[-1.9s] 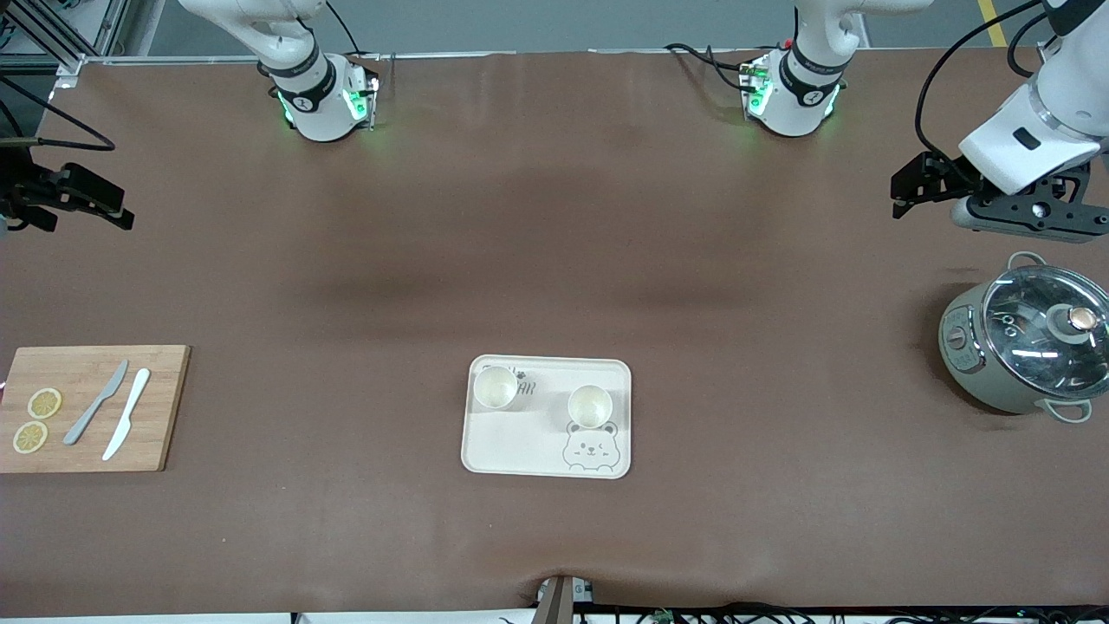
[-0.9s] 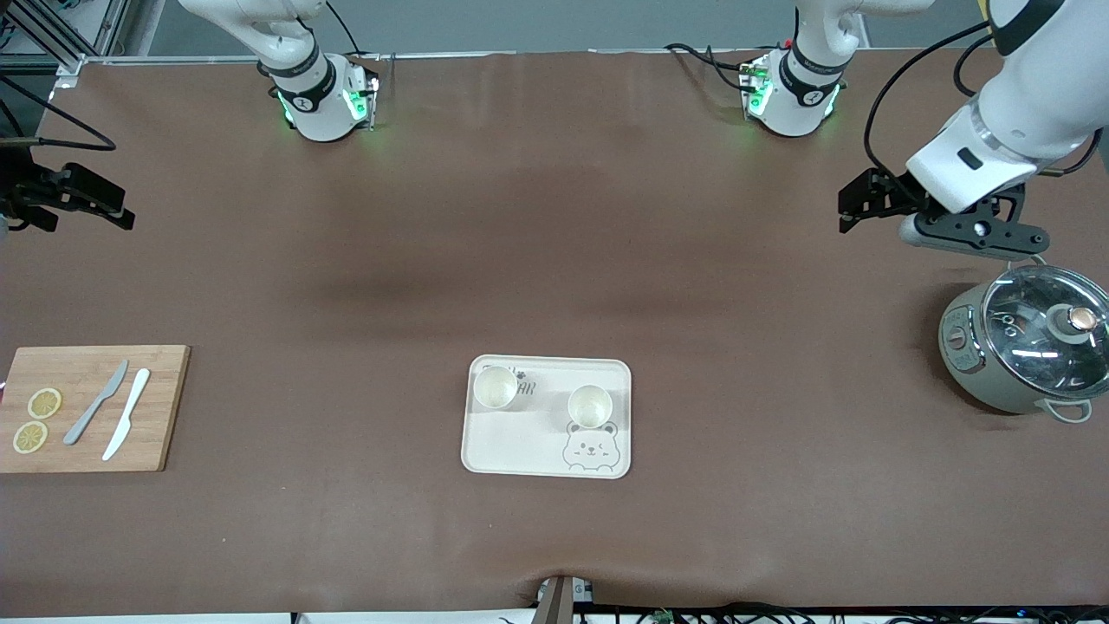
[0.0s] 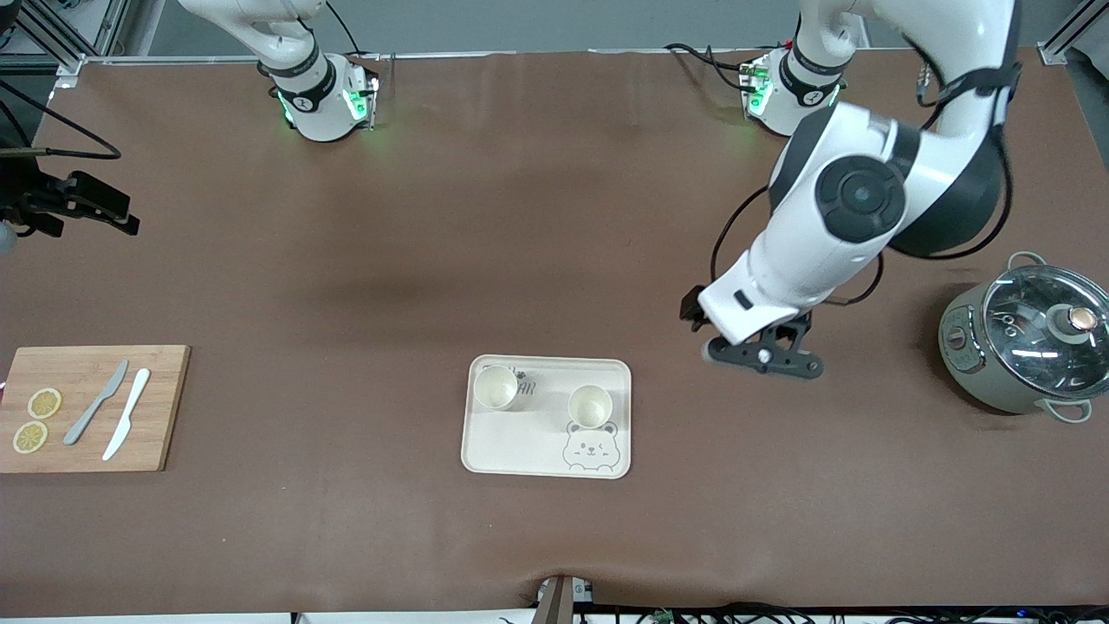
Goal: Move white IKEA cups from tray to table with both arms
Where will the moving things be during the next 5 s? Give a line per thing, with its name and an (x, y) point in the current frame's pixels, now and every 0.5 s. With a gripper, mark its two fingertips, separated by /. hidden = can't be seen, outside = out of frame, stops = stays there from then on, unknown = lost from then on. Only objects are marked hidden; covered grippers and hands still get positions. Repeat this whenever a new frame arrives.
white cup: (591, 407) (591, 407) (591, 407) (591, 407) (591, 407) (590, 407) (589, 406) (588, 406) (591, 403) (615, 384) (657, 350)
robot's left gripper: (697, 325)/(759, 337) (650, 373)/(707, 384) (612, 399)/(666, 409) (601, 407)/(653, 417) (594, 407)/(643, 415) (581, 405)/(629, 412) (584, 408)/(623, 411) (599, 409)/(603, 409) (605, 412)/(607, 412) (632, 398)/(634, 398) (679, 354)/(681, 355)
robot's right gripper: (65, 231)/(135, 229) (63, 231)/(133, 229) (58, 232)/(130, 230) (62, 235)/(133, 233) (64, 236)/(135, 233) (71, 238)/(142, 235) (83, 253)/(151, 251) (78, 258)/(145, 257) (81, 265)/(146, 266) (107, 282)/(169, 281) (128, 292)/(187, 292)

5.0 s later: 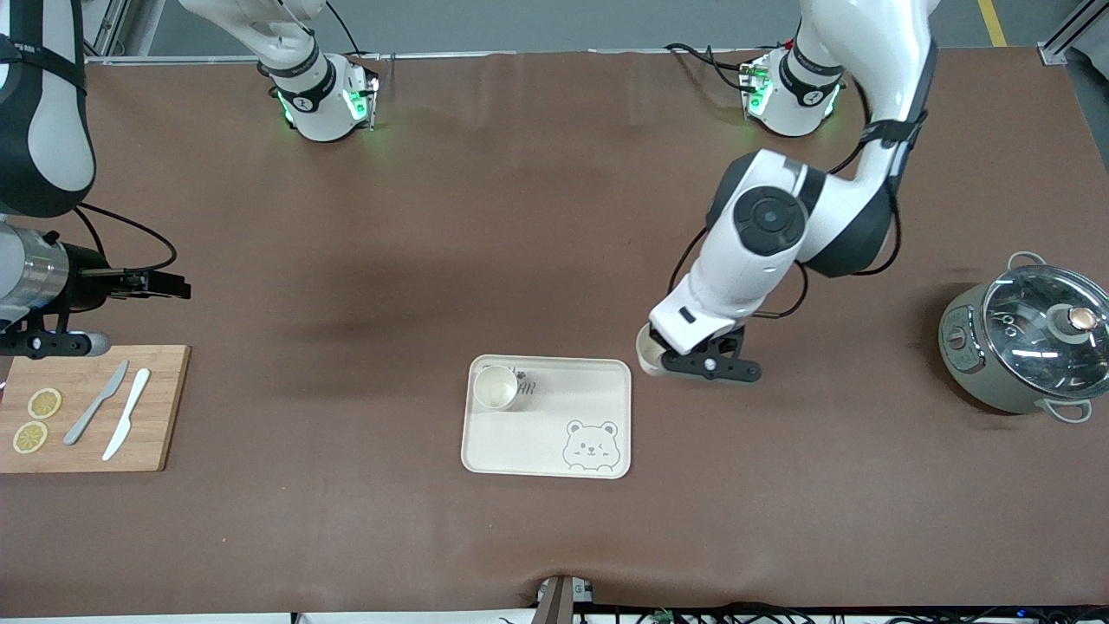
white cup: (657, 350) (725, 320) (768, 307) (785, 302) stops
robot's left gripper: (680, 354)/(682, 354) (744, 329)/(746, 329) (785, 317)/(787, 318) (801, 311)/(802, 311) (799, 310)/(801, 311) (801, 316)/(802, 317) (799, 316)/(803, 318) (787, 309)/(821, 324) (792, 311)/(836, 330) (816, 308)/(861, 328) (848, 318)/(901, 335)
robot's right gripper: (128, 292)/(187, 292) (160, 295)/(219, 296) (212, 297)/(265, 307) (240, 311)/(290, 329) (280, 316)/(327, 340) (326, 324)/(366, 355) (363, 330)/(400, 364) (402, 337)/(434, 374) (432, 342)/(461, 381) (452, 343)/(480, 381) (470, 344)/(497, 382)

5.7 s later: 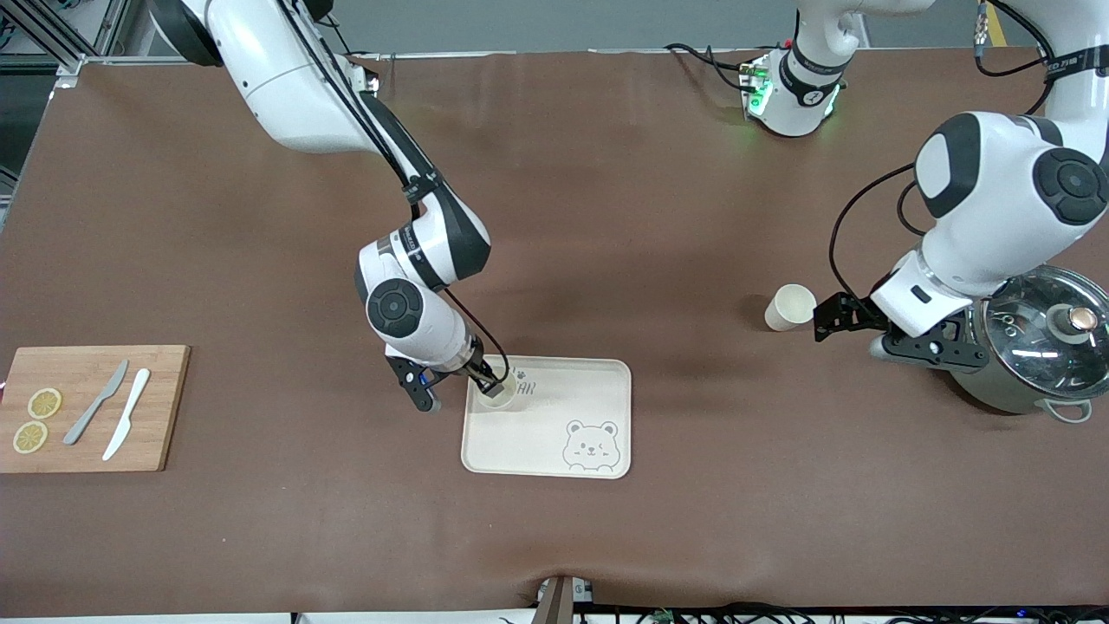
white cup: (496, 387) (496, 387) (496, 387) (479, 388) (435, 387) (376, 377) (312, 363) (289, 360) (268, 357) (247, 354) (244, 354)
robot's left gripper: (819, 336)/(876, 345) (838, 333)/(899, 341) (864, 320)/(929, 326) (872, 305)/(942, 313) (889, 297)/(960, 304) (894, 293)/(966, 301) (896, 294)/(968, 301) (896, 294)/(968, 301) (895, 294)/(967, 301) (907, 289)/(985, 297) (903, 275)/(979, 283)
robot's right gripper: (473, 353)/(496, 384) (482, 367)/(493, 383) (488, 375)/(489, 377) (478, 377)/(478, 379) (421, 375)/(423, 376) (360, 366)/(361, 367) (290, 356)/(292, 356) (247, 352)/(248, 352) (227, 353)/(229, 353) (226, 352)/(227, 352) (213, 350)/(234, 351)

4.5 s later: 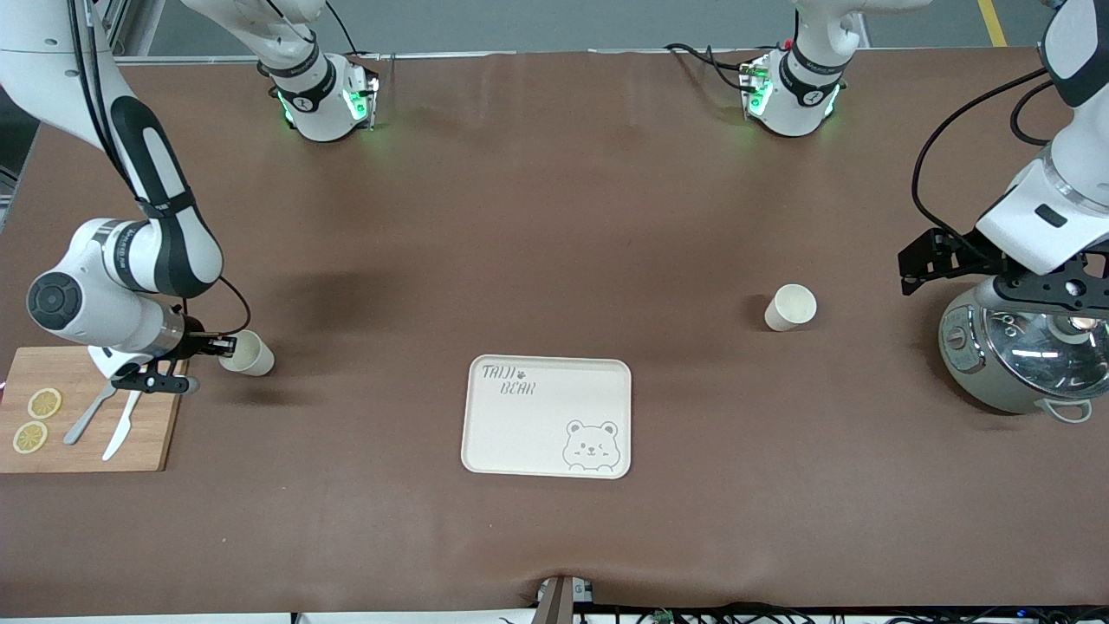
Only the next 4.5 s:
robot's right gripper: (225, 352)/(227, 352) (213, 350)/(234, 351) (195, 338)/(241, 341) (184, 328)/(231, 331) (166, 327)/(215, 330) (151, 326)/(205, 328) (107, 323)/(169, 325) (73, 307)/(142, 307) (39, 269)/(113, 271) (40, 231)/(113, 237)

